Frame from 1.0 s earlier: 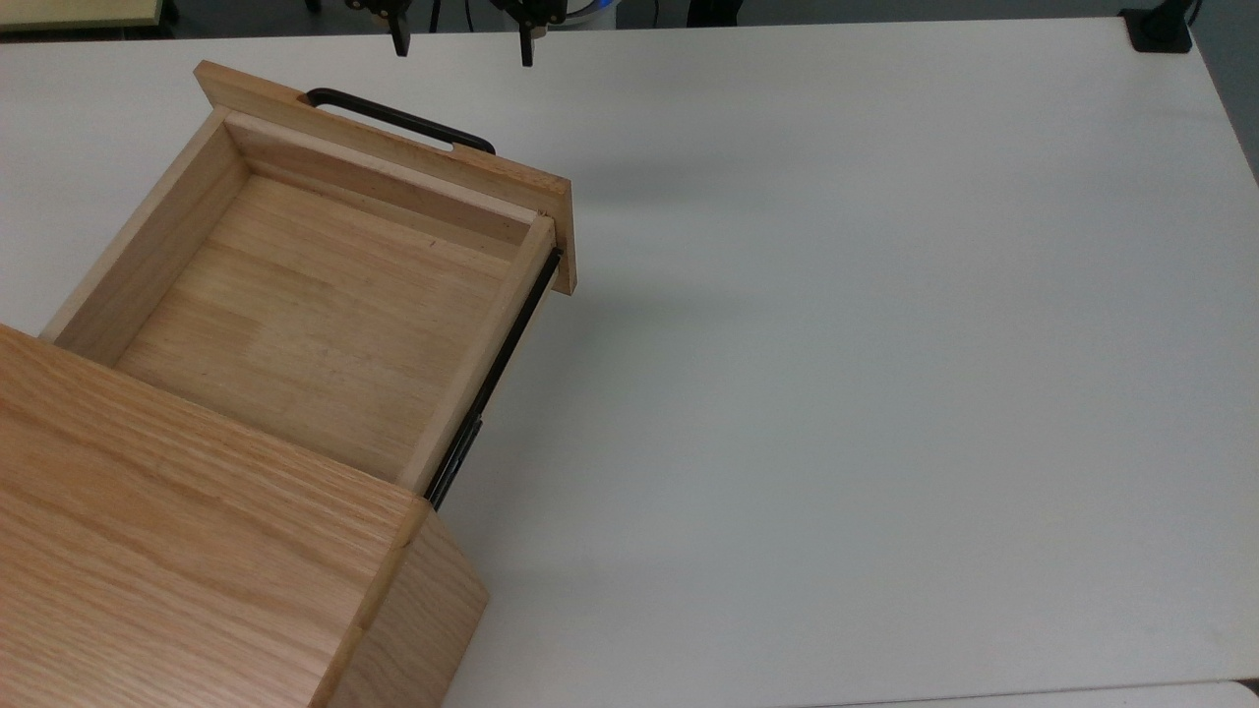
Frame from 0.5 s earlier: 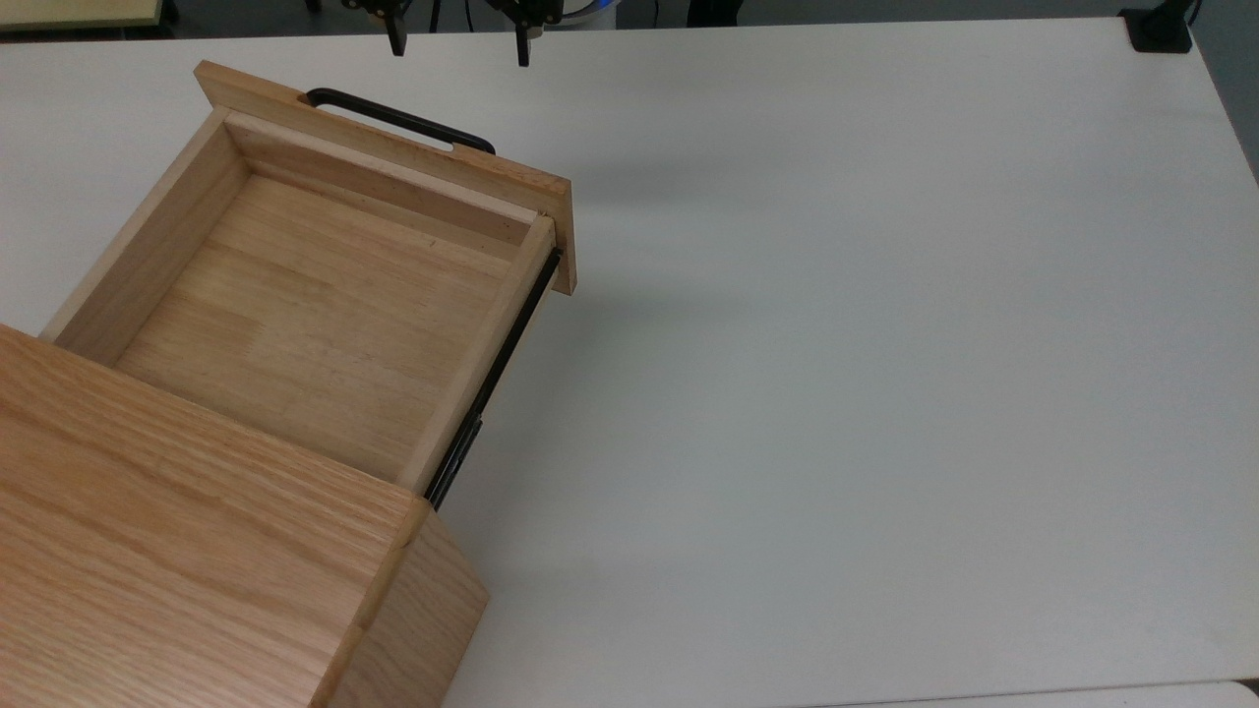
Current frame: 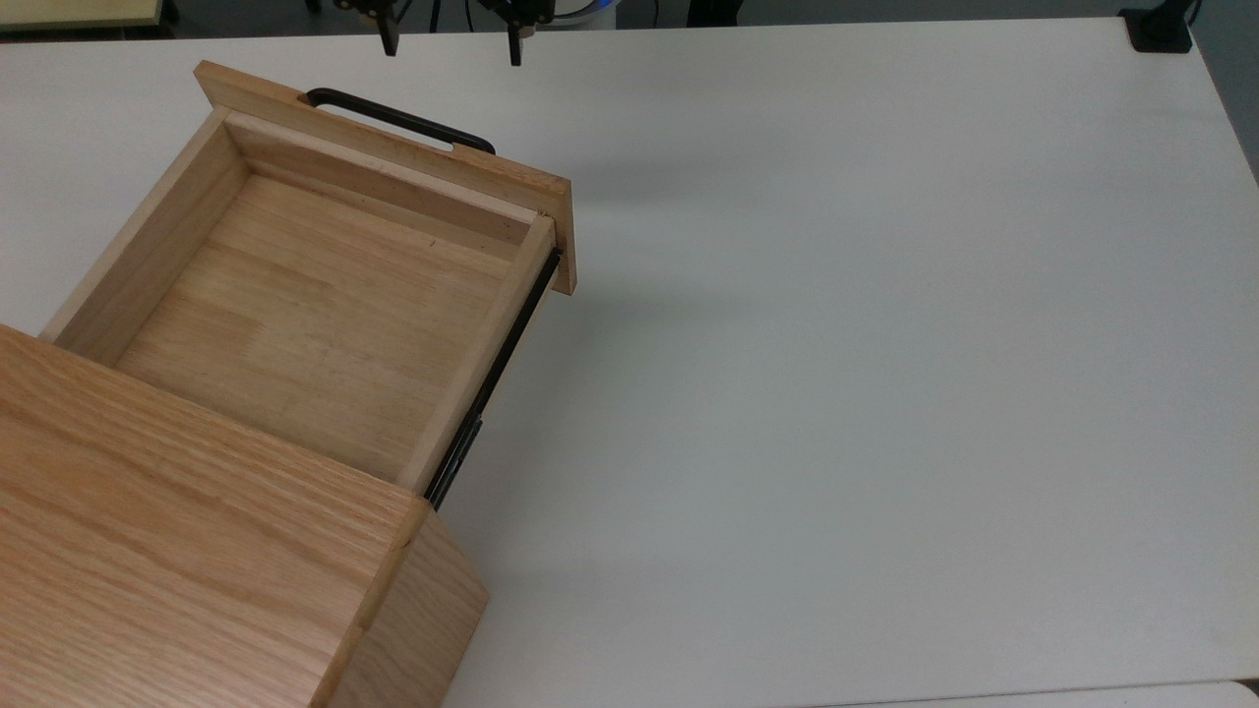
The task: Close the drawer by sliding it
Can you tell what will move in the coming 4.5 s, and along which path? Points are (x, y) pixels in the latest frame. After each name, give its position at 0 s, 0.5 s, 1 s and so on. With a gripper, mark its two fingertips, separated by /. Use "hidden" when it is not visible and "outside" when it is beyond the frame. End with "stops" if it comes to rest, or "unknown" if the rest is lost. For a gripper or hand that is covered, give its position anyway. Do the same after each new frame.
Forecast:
wooden drawer with black handle: (319, 289) (319, 289) (319, 289) (311, 301) (245, 400) (175, 507) (137, 567) (128, 580) stops
gripper: (399, 51)/(511, 60) (372, 61)/(480, 64) (435, 105)/(482, 115) (451, 151)/(452, 152) (379, 226)/(379, 226) (301, 319)/(302, 319) (244, 386)/(244, 386) (254, 341)/(254, 341) (486, 139)/(486, 139) (523, 96)/(568, 105)

